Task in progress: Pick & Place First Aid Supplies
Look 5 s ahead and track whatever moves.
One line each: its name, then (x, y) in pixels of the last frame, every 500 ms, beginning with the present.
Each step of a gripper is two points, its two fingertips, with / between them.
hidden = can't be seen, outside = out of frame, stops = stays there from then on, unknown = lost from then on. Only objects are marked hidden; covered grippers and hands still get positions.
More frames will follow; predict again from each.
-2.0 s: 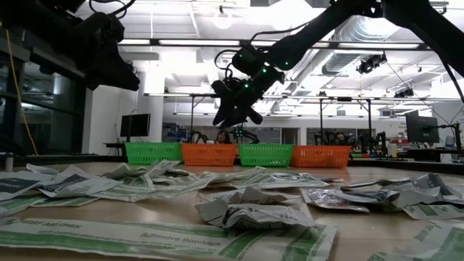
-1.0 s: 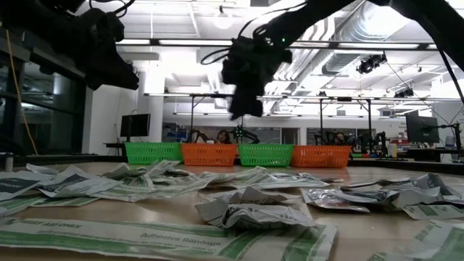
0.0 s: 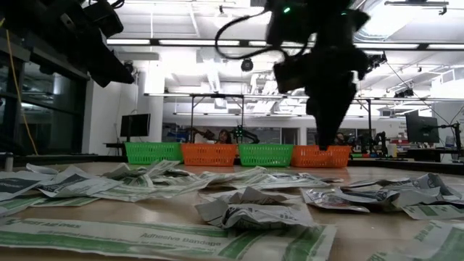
small white packet: (328, 180) (328, 180) (328, 180) (328, 180) (318, 170) (309, 160) (287, 133) (247, 81) (236, 72) (233, 75) (231, 75)
robot's left gripper: (132, 80)/(128, 74) (131, 79)/(126, 73) (131, 79)/(126, 72) (130, 79)/(126, 73) (128, 82)/(124, 76) (130, 81)/(126, 74) (170, 58)/(168, 50) (202, 51)/(203, 44) (222, 60)/(226, 56) (230, 70)/(235, 67) (229, 71)/(234, 69)
robot's right gripper: (326, 147)/(324, 150) (338, 177)/(332, 175) (328, 170)/(318, 168) (331, 180)/(321, 177) (336, 200)/(328, 197) (333, 194)/(333, 194) (282, 126)/(282, 126) (246, 81)/(246, 81) (239, 79)/(239, 79) (237, 80)/(237, 79) (235, 80)/(235, 80)

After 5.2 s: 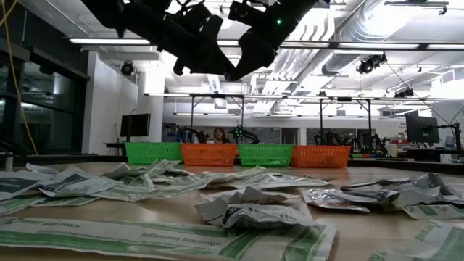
small white packet: (230, 75) (228, 74) (222, 83) (209, 97) (183, 115) (159, 130) (152, 140) (152, 143) hidden hidden hidden
robot's left gripper: (229, 73)/(234, 71) (231, 74)/(231, 73) (228, 78)/(228, 78) (209, 95)/(209, 95) (184, 115)/(184, 115) (155, 131)/(155, 131) (154, 143)/(154, 143) (152, 145)/(156, 144) (151, 139)/(158, 137) (154, 124)/(160, 121) (162, 101)/(166, 99)
robot's right gripper: (232, 78)/(232, 78) (232, 78)/(232, 78) (243, 68)/(246, 67) (284, 61)/(288, 61) (288, 70)/(293, 70) (294, 75)/(300, 75) (292, 74)/(299, 74) (290, 73)/(297, 74) (289, 73)/(296, 74) stops

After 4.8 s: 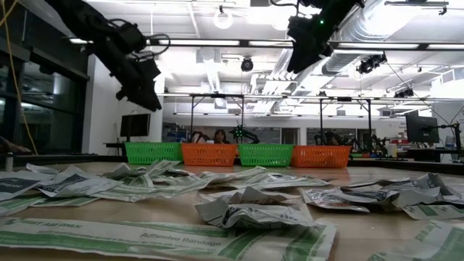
flat white packet: hidden hidden hidden hidden hidden hidden hidden (88, 172) (102, 154) (138, 118) (153, 119)
robot's left gripper: (156, 109)/(161, 107) (169, 94)/(171, 91) (149, 102)/(148, 98) (101, 109)/(106, 104) (81, 135)/(89, 132) (66, 165)/(74, 166) (61, 190)/(69, 195) (67, 193)/(68, 193) (107, 148)/(107, 148) (142, 114)/(142, 114) (153, 121)/(153, 121)
robot's right gripper: (288, 72)/(294, 74) (289, 70)/(292, 75) (293, 65)/(292, 71) (303, 66)/(301, 73) (324, 68)/(322, 74) (344, 66)/(344, 73) (345, 63)/(344, 71) (345, 62)/(344, 71) (344, 62)/(343, 70) (334, 60)/(335, 67) (323, 63)/(329, 68)

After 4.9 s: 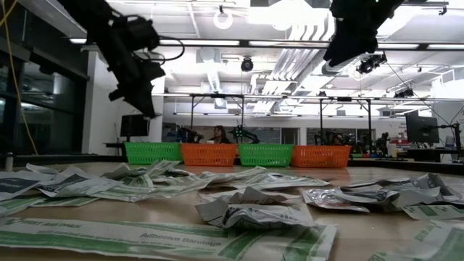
flat white packet: (152, 116) (155, 131) (159, 141) (160, 140) (160, 140) hidden hidden hidden hidden hidden hidden
robot's left gripper: (153, 118)/(153, 118) (157, 131)/(157, 131) (159, 139)/(159, 139) (158, 140)/(158, 140) (158, 140)/(160, 139) (162, 133)/(168, 130) (172, 113)/(177, 111) (183, 93)/(187, 90) (180, 84)/(184, 82) (159, 73)/(165, 71) (157, 69)/(162, 66)
robot's right gripper: (324, 62)/(329, 67) (323, 65)/(330, 69) (324, 66)/(332, 70) (324, 67)/(332, 71) (323, 66)/(331, 71) (322, 65)/(330, 71) (321, 63)/(327, 69) (315, 70)/(317, 78) (306, 90)/(300, 99) (303, 132)/(294, 137) (295, 163)/(288, 164)

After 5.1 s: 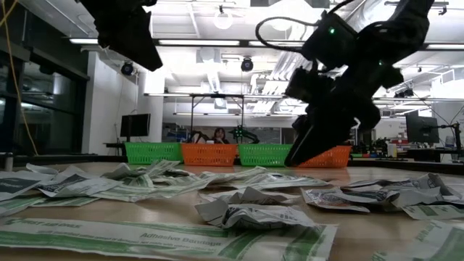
small wrapped bandage: (279, 175) (278, 175) (283, 175) (291, 156) (286, 114) (274, 79) (268, 55) (263, 45) (253, 44) (251, 46) (247, 53)
robot's left gripper: (156, 70)/(161, 67) (151, 73)/(156, 71) (149, 74)/(155, 72) (148, 60)/(154, 56) (146, 50)/(152, 46) (184, 48)/(190, 42) (225, 52)/(231, 43) (247, 51)/(252, 41) (247, 47)/(252, 36) (250, 42)/(250, 42) (249, 43)/(249, 43)
robot's right gripper: (292, 167)/(285, 168) (290, 192)/(287, 190) (291, 196)/(291, 195) (294, 151)/(294, 151) (293, 116)/(293, 116) (280, 87)/(280, 87) (272, 50)/(272, 50) (270, 46)/(270, 46) (259, 45)/(259, 45) stops

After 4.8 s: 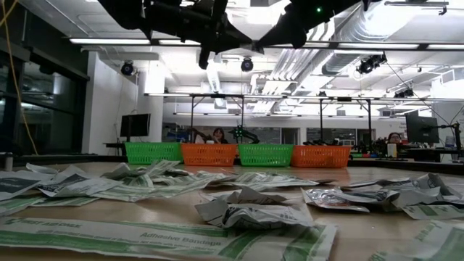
small wrapped bandage: (251, 46) (242, 64) (215, 110) (212, 131) hidden hidden hidden hidden hidden hidden hidden
robot's left gripper: (250, 42)/(250, 42) (237, 62)/(237, 61) (214, 108)/(214, 108) (209, 131)/(209, 131) (207, 136)/(210, 131) (207, 124)/(212, 117) (208, 93)/(212, 86) (215, 61)/(218, 55) (205, 46)/(209, 40) (186, 33)/(190, 25) (182, 15)/(184, 5)
robot's right gripper: (257, 45)/(257, 44) (268, 35)/(274, 32) (286, 40)/(296, 37) (292, 53)/(302, 52) (297, 62)/(306, 61) (297, 63)/(306, 62) (294, 62)/(302, 62) (289, 60)/(295, 63) (284, 51)/(288, 55) (291, 40)/(290, 48) (315, 54)/(314, 67)

